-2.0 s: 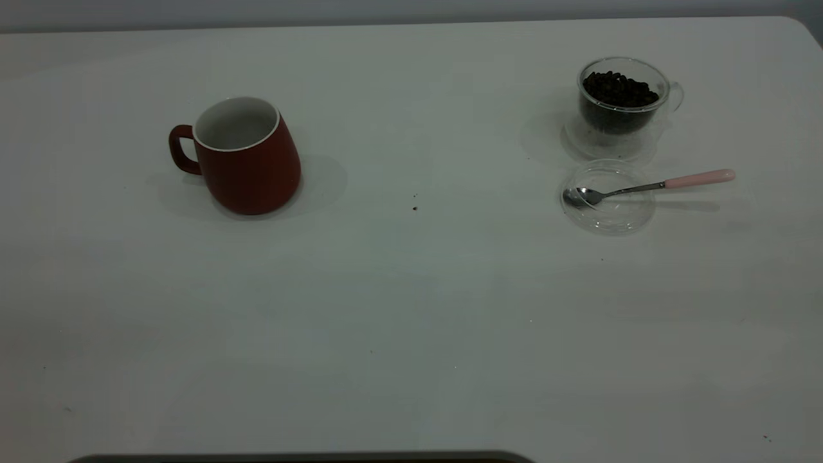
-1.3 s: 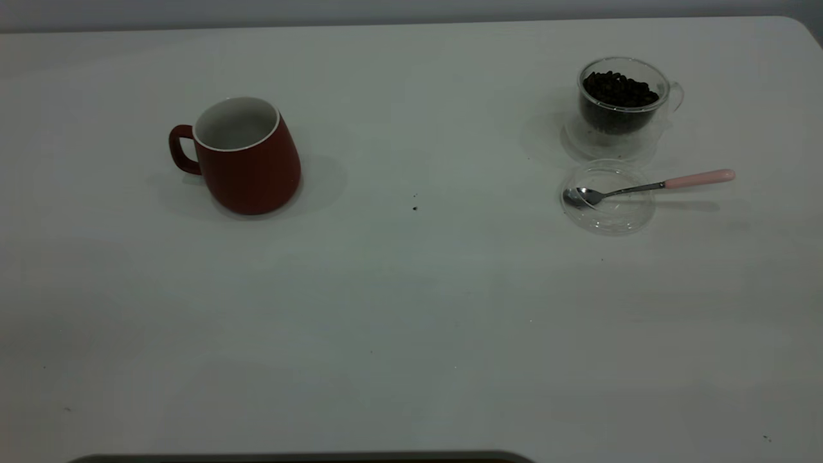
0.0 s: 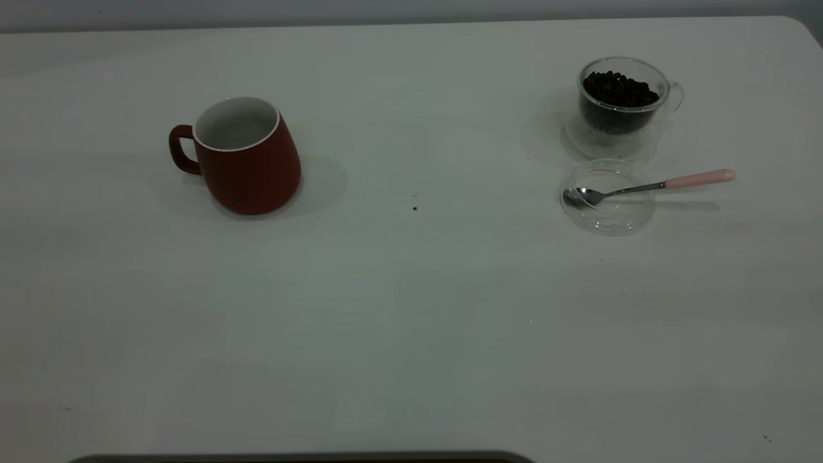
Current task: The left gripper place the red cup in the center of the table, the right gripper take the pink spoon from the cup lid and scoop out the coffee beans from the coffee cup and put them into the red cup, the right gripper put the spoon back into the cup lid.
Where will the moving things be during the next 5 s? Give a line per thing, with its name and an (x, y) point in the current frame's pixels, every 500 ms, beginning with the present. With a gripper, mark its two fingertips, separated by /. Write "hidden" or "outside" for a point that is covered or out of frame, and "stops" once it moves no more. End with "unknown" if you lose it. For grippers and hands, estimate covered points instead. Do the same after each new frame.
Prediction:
red cup: (242, 156) (242, 156) (242, 156) (242, 156) (242, 156) (253, 152) (298, 144) (347, 137) (367, 133) stops
robot's left gripper: outside outside (34, 46)/(67, 75) (142, 116)/(147, 148) (154, 124)/(157, 158) (198, 130)/(199, 165) (250, 129)/(253, 165) (301, 113)/(307, 149) (325, 106)/(332, 142) outside/(337, 24) outside

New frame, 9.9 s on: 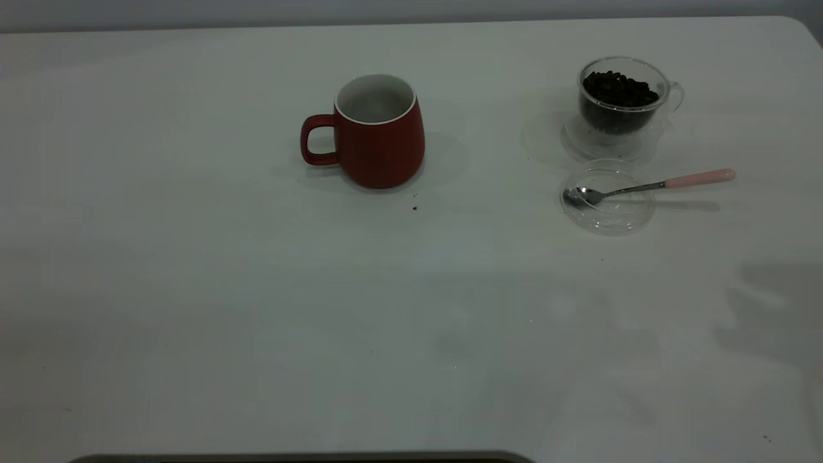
pink-handled spoon: (647, 188) (647, 188) (647, 188) (647, 188) (646, 188) (645, 188) (643, 189) (643, 189) (662, 145) (687, 91) (711, 36)
robot's right gripper: outside (727, 107)/(774, 126) (775, 110)/(802, 143) (751, 144)/(767, 179) (723, 154)/(735, 189) (685, 150)/(697, 183) (679, 164)/(690, 197) (678, 162)/(689, 193) (681, 175)/(683, 180) (749, 135)/(751, 141) (760, 27)/(763, 33)

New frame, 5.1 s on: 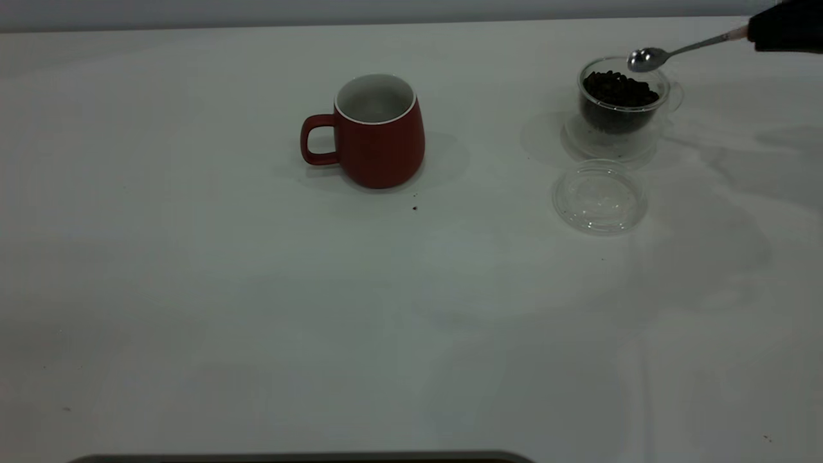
pink-handled spoon: (709, 41) (686, 70) (676, 91) (704, 84) (714, 81) (723, 78) (725, 75) (724, 73) (722, 70) (705, 46) (624, 18)
glass cup of coffee beans: (622, 104) (624, 103) (631, 105) (641, 107) (647, 108) stops
robot's right gripper: (753, 33)/(756, 38) (724, 63)/(728, 69) (710, 85)/(713, 92) (735, 77)/(738, 86) (750, 74)/(752, 83) (755, 71)/(756, 80) (765, 69)/(767, 78) (784, 49)/(784, 59) (768, 66)/(768, 76) (767, 56)/(766, 66) outside/(682, 9)

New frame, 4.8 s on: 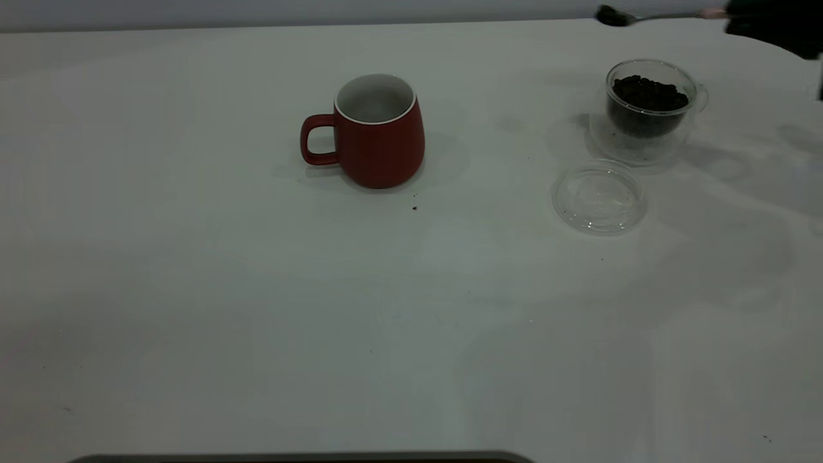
pink-handled spoon: (680, 15) (541, 23) (464, 46) (454, 75) (447, 85) (457, 43) (544, 82) (631, 122) (666, 153) (650, 173) (641, 188)
robot's right gripper: (731, 13)/(730, 23) outside/(591, 10) (497, 37)/(500, 46) (494, 68)/(498, 75) (485, 75)/(490, 80) (491, 27)/(497, 30) outside (752, 95)/(756, 102) (711, 137)/(715, 145) (688, 167)/(692, 174) (684, 176)/(698, 197)

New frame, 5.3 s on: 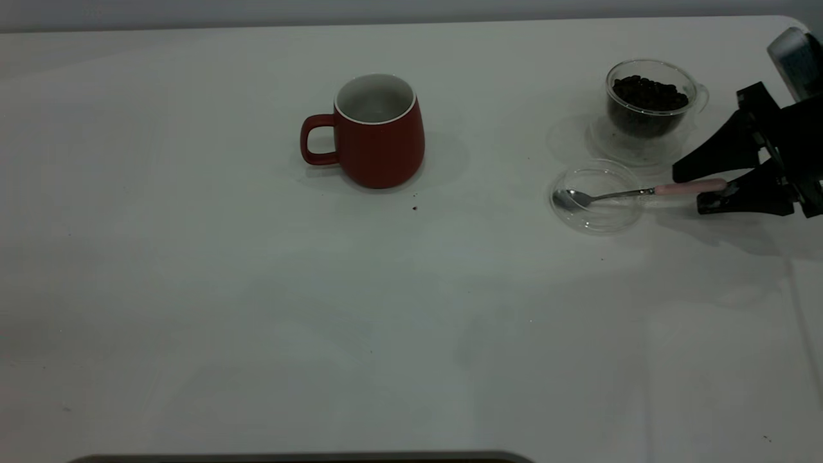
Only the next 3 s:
robot's right gripper: (674, 173)/(696, 204) (673, 164)/(698, 193) (712, 108)/(744, 131) outside/(732, 23) outside outside outside

